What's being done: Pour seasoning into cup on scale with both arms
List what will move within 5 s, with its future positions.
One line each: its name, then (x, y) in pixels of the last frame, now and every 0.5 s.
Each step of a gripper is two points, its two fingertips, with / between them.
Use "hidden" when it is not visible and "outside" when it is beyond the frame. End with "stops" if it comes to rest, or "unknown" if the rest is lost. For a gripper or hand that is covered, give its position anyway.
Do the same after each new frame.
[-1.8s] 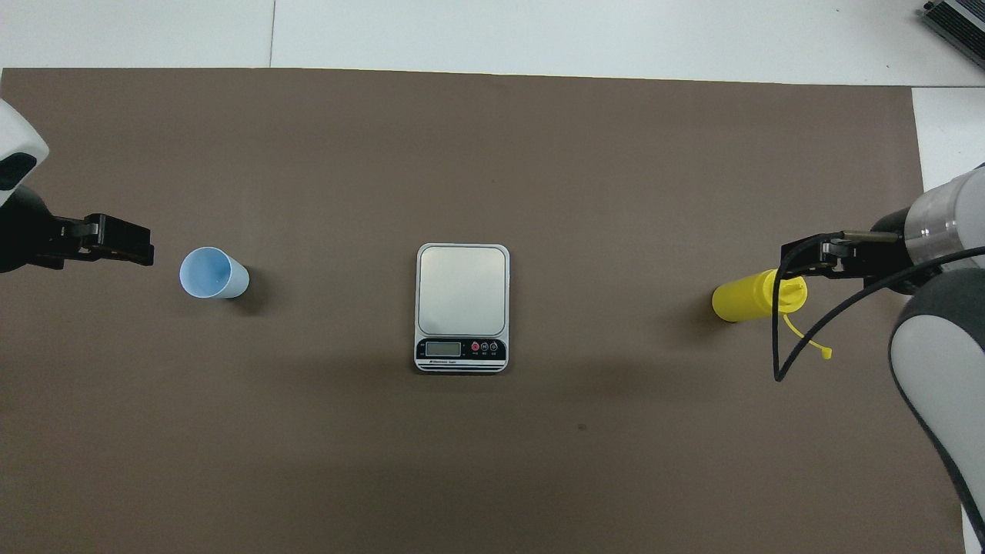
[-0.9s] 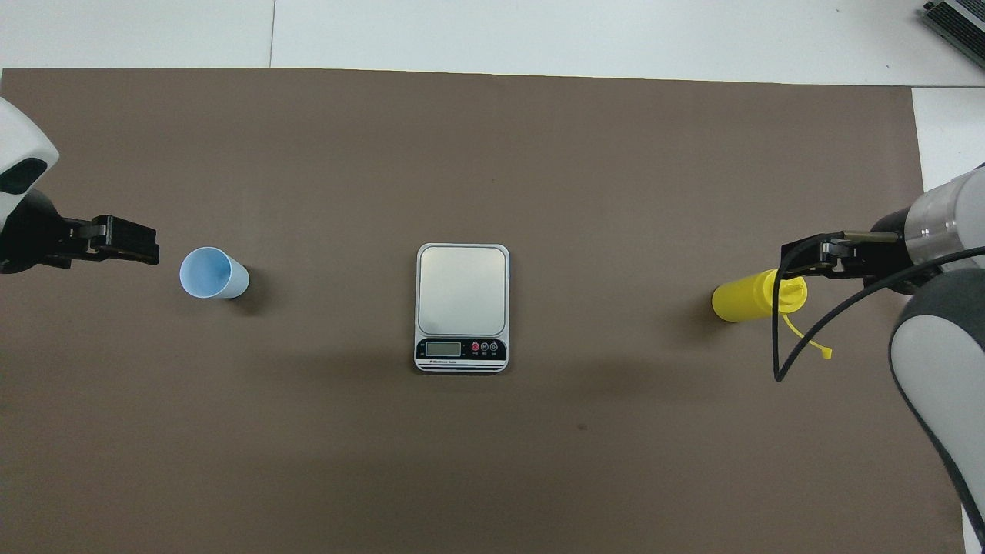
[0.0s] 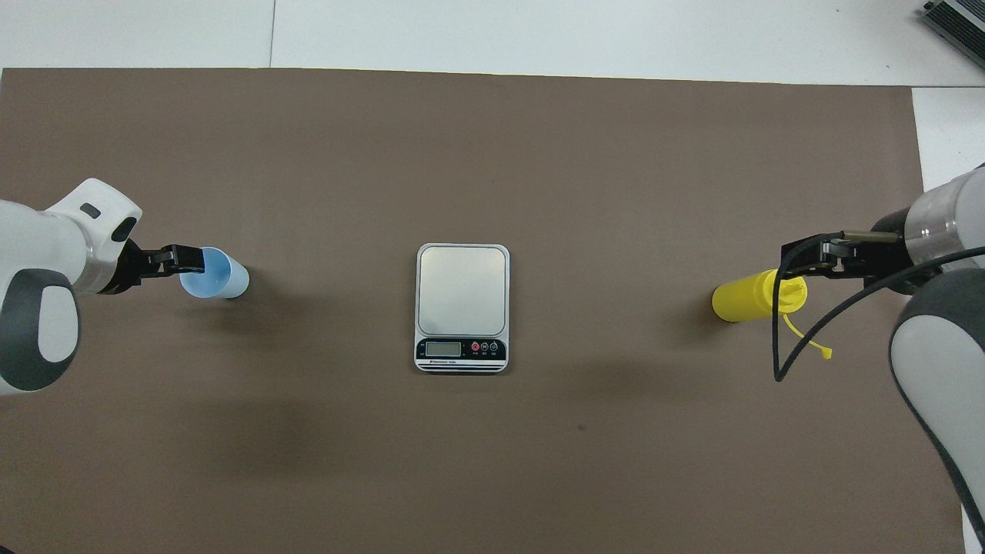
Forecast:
light blue cup: (214, 274) (214, 274) (214, 274) (243, 247) (298, 235) (411, 257) (457, 264) stops
robot's left gripper: (194, 263)/(135, 276) (212, 269)/(158, 283) (200, 277)/(192, 279) (190, 250)/(188, 251) (283, 241)/(281, 242) (405, 264)/(403, 265) (436, 269)/(434, 269) (437, 264)/(435, 265) (438, 265)/(436, 265) (441, 254)/(408, 262) (354, 226)/(287, 240)

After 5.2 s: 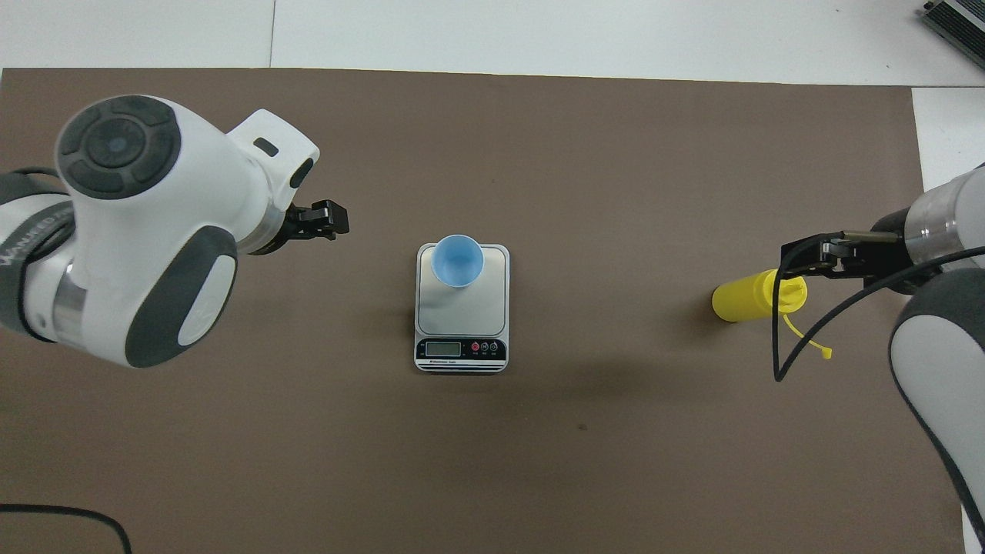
robot's left gripper: (324, 228)/(254, 240) (204, 235)/(124, 236) (153, 244)/(73, 245) (157, 247)/(76, 246) (132, 247)/(44, 246) stops

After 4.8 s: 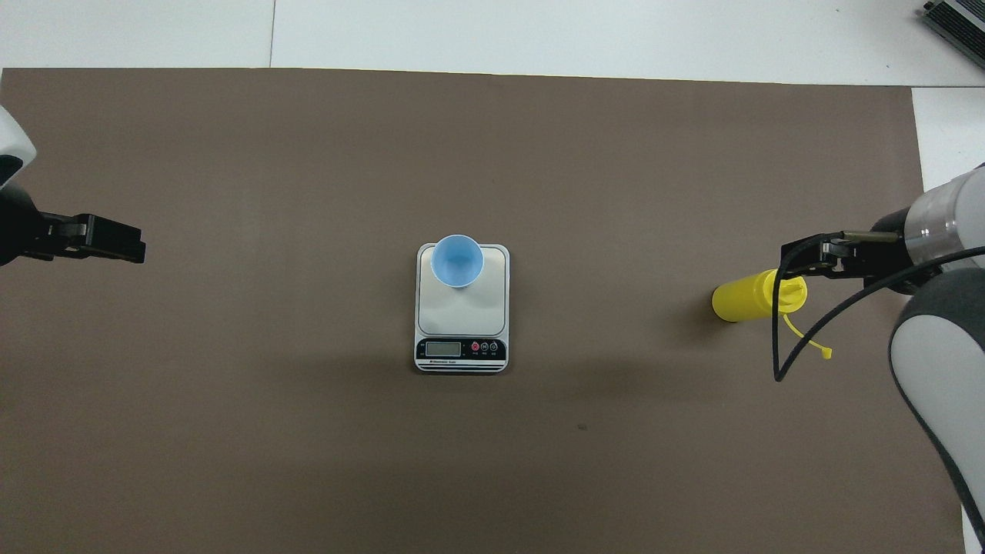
yellow squeeze bottle: (759, 295) (759, 295) (759, 295) (759, 295) (759, 295) (759, 295) (759, 295) (759, 295) (756, 295) (738, 276) (649, 270)
robot's right gripper: (865, 279)/(787, 270) (865, 279)/(787, 270) (865, 279)/(787, 270) (865, 279)/(787, 270) (865, 280)/(786, 271) (935, 284)/(861, 263) (881, 267)/(828, 232) (797, 290)/(760, 246) (763, 315)/(731, 271) (748, 303)/(728, 269) (669, 279)/(647, 251)

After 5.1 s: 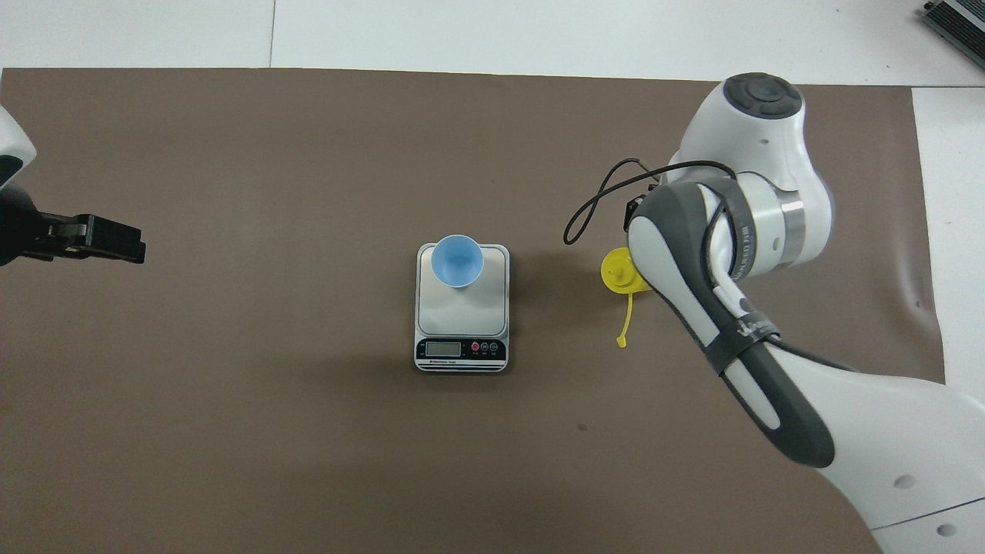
yellow squeeze bottle: (623, 271) hidden hidden (568, 189) (553, 173) (547, 175) (540, 178) (537, 176) (561, 175) (623, 194) (679, 209)
robot's right gripper: (658, 281)/(636, 254) (626, 272)/(605, 244) (610, 226)/(589, 198) (582, 210)/(559, 181) (565, 188)/(539, 160) (562, 188)/(535, 164) (552, 191)/(526, 167) (551, 190)/(524, 165) (568, 194)/(544, 165) (661, 203)/(646, 166) (695, 231)/(688, 194)

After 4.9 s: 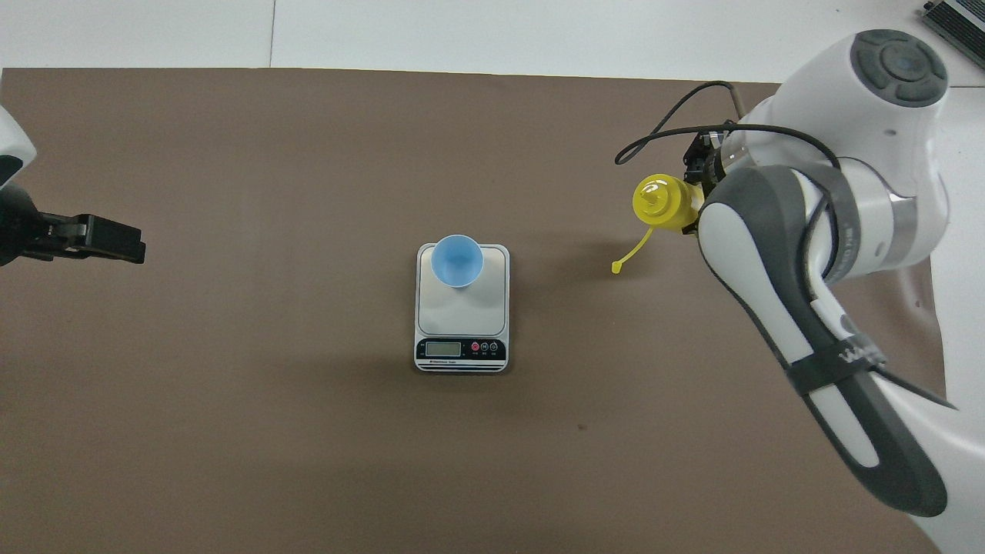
yellow squeeze bottle: (668, 203) (722, 231) (758, 255) (766, 271) (769, 277) stops
robot's right gripper: (689, 227)/(681, 190) (725, 254)/(721, 218) (753, 280)/(758, 246) (749, 291)/(759, 262) (779, 296)/(801, 242) (824, 303)/(826, 243) (831, 315)/(794, 264) (837, 312)/(774, 287) (843, 286)/(769, 268) (862, 256)/(782, 245) (854, 261)/(774, 255)

